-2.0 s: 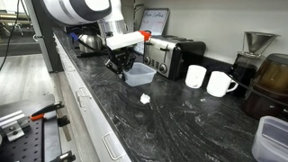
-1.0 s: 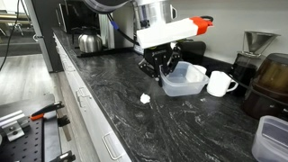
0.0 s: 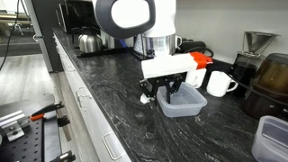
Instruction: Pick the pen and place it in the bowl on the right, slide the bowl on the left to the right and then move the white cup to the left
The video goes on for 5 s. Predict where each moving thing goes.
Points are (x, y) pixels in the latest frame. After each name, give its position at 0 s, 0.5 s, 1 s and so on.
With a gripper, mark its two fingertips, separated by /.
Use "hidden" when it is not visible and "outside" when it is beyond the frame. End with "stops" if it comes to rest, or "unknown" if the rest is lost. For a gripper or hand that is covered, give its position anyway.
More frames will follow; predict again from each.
gripper: (167, 102)/(156, 104) (171, 93)/(149, 99) (159, 79)/(137, 88) (140, 71)/(121, 81) (132, 62)/(116, 71) (142, 55)/(124, 63) (144, 54)/(126, 62) (163, 47)/(144, 53) (192, 50)/(170, 58) (191, 61)/(171, 68) (194, 64)/(174, 70)

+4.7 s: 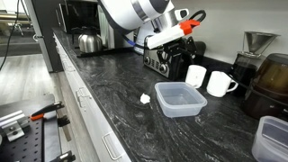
clear square plastic container: (180, 99) (180, 99) (180, 99) (180, 99) (180, 99) (180, 99) (180, 99) (180, 99) (178, 100) (173, 101) (168, 103)
white mug: (195, 76) (195, 76) (195, 76) (195, 76) (195, 76) (195, 76) (195, 76) (194, 76) (190, 76) (183, 77) (176, 77)
crumpled white paper: (145, 99) (145, 99) (145, 99) (145, 99) (145, 99) (145, 99) (145, 99) (145, 99) (144, 99) (141, 99) (139, 99)
gripper: (192, 63)/(172, 69) (195, 65)/(175, 71) (198, 67)/(177, 73) (197, 68)/(177, 74) (204, 66)/(183, 73) (206, 74)/(184, 79) (204, 76)/(184, 81) (201, 79)/(191, 81) (199, 80)/(196, 81) (194, 82)/(191, 82) (184, 81)/(181, 81)

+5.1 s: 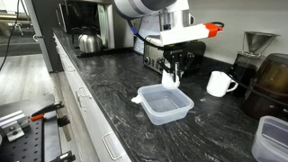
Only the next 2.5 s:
white mug: (171, 77) (156, 75) (143, 74) (136, 73) stops
gripper: (179, 80)/(176, 81) (163, 78)/(160, 79) (152, 76)/(150, 77) (144, 73)/(139, 75) (145, 67)/(133, 74) (153, 62)/(136, 71)

